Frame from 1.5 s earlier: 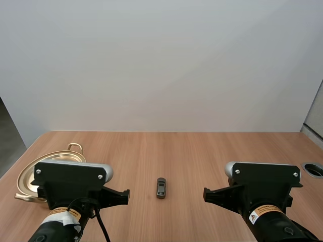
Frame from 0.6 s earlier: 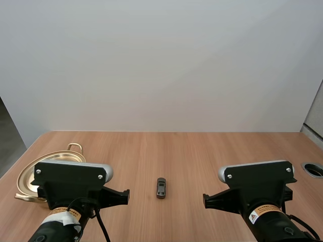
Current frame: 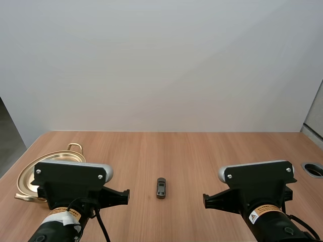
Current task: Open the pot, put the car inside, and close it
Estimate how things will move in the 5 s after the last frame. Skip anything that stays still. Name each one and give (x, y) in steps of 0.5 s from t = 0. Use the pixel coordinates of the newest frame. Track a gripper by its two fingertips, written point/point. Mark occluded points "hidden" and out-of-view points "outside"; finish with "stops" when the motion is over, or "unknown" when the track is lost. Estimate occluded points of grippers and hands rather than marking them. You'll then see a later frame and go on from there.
robot's left gripper: (103, 170)/(103, 170) (103, 170)/(103, 170) (102, 167)/(102, 167) (88, 109)/(88, 109) (53, 81)/(53, 81) (40, 121)/(44, 121) outside/(37, 162) (27, 147)/(62, 151) (30, 155)/(62, 158) (38, 162)/(68, 163) (45, 160)/(75, 161)
robot's right gripper: (233, 177)/(233, 177) (233, 177)/(233, 177) (231, 174)/(231, 174) (234, 142)/(234, 142) (229, 86)/(229, 86) (182, 87)/(189, 85) (157, 134)/(182, 126) (158, 156)/(182, 143) (161, 156)/(184, 144) stops

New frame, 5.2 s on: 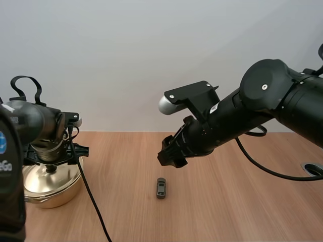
gold lid with black knob: (49, 174) (47, 167) (45, 160) (42, 154) (31, 116) (21, 110) (19, 112) (20, 111) (19, 111) (18, 111) (12, 110)
robot's left gripper: (41, 159)/(71, 159) (42, 164)/(71, 164) (51, 168)/(64, 167) (40, 140)/(51, 140) (31, 93)/(46, 94) (11, 89)/(30, 90) (11, 89)/(30, 90) (13, 87)/(32, 89) (13, 87)/(32, 88) (14, 87)/(33, 89) (5, 82)/(25, 85)
robot's right gripper: (161, 159)/(184, 146) (161, 162)/(184, 149) (161, 162)/(184, 149) (161, 159)/(184, 146) (151, 163)/(173, 154) (153, 172)/(173, 165) (151, 186)/(170, 176) (154, 196)/(172, 186) (148, 199)/(166, 186) (157, 204)/(168, 194) (157, 191)/(164, 184)

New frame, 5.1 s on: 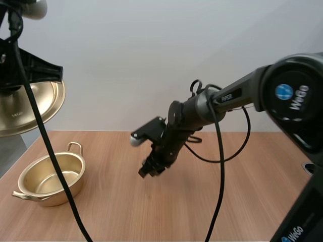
gold lid with black knob: (7, 102) (0, 71) (0, 82) (0, 89) (0, 97) (0, 96) (0, 96) (0, 99) (0, 98) (14, 126) (27, 147)
dark gray toy car: (153, 167) (115, 147) (93, 151) (74, 155) (56, 158) (58, 170) (49, 184) (52, 195) stops
robot's left gripper: outside/(18, 75) outside outside outside outside outside outside outside outside outside (29, 128)/(43, 128)
robot's right gripper: (150, 173)/(158, 166) (118, 155)/(126, 147) (91, 161)/(98, 152) (72, 168)/(79, 159) (56, 166)/(63, 157) (58, 177)/(65, 168) (44, 194)/(55, 176) (46, 178)/(58, 156) (68, 122)/(79, 106) (142, 84)/(142, 84) (169, 52)/(169, 52)

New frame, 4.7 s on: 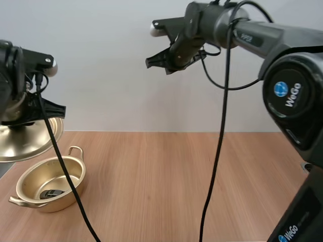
gold lid with black knob: (20, 137) (32, 153) (44, 170) (48, 172) (52, 174) (56, 176) (53, 176) stops
robot's left gripper: (10, 113)/(27, 115) (35, 136)/(48, 137) (44, 154)/(57, 155) (50, 159)/(61, 160) (53, 163)/(64, 163) (55, 164)/(66, 165) (39, 156)/(66, 161) (37, 143)/(65, 149) (36, 58)/(37, 58) (42, 46)/(42, 46) (82, 73)/(82, 73)
robot's right gripper: (166, 69)/(166, 69) (168, 36)/(168, 36) (176, 24)/(176, 24) (179, 23)/(179, 23) (179, 23)/(179, 23) (179, 24)/(179, 24) (179, 24)/(179, 24) (179, 24)/(179, 24) (192, 26)/(192, 26) (220, 64)/(220, 64) (218, 104)/(218, 104)

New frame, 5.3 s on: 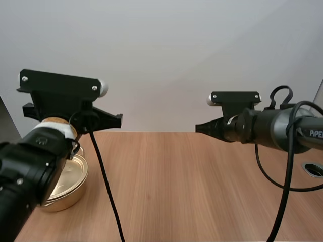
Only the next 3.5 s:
robot's left gripper: (92, 96)/(93, 96) (97, 149)/(97, 149) (89, 165)/(89, 165) (89, 161)/(89, 161) (95, 170)/(95, 170) stops
robot's right gripper: (219, 123)/(219, 123) (221, 160)/(221, 160) (225, 171)/(225, 171) (229, 171)/(229, 171) (231, 177)/(231, 177) (228, 177)/(239, 177) (226, 177)/(239, 177) (224, 177)/(237, 177)

